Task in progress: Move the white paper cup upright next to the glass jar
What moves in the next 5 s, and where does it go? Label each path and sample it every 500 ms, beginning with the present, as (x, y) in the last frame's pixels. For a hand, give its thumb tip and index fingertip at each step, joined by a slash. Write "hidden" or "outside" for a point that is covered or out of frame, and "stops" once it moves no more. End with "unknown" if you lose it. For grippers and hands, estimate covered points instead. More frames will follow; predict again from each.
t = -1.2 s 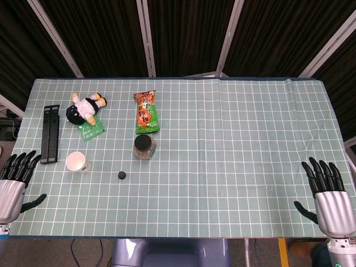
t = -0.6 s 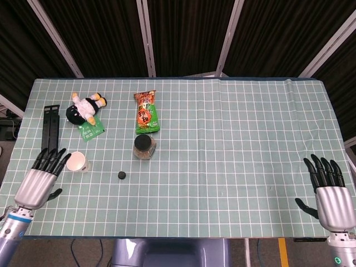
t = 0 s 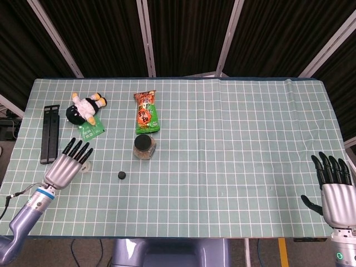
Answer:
white paper cup: (78, 162) (78, 162) (81, 166) (88, 169) (90, 163) (93, 156) (94, 154) (93, 156) (95, 158) (97, 161) (112, 167)
left robot hand: (80, 170)/(92, 149) (82, 170)/(95, 149) (83, 174)/(87, 160) (91, 175)/(88, 163) (91, 172)/(87, 150) (89, 168)/(91, 138) (90, 162)/(102, 144) (96, 164)/(106, 146) (97, 166)/(107, 149) (98, 169)/(108, 151) (117, 175)/(116, 156)

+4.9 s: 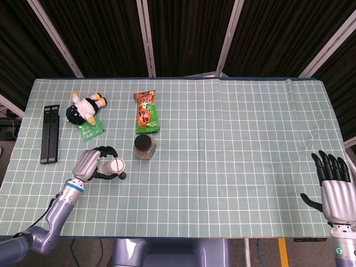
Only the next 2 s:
white paper cup: (112, 167) (115, 166) (120, 171) (123, 171) (123, 171)
left robot hand: (117, 175)/(116, 156) (117, 173)/(116, 155) (122, 178)/(121, 160) (118, 177)/(111, 140) (95, 174)/(87, 135)

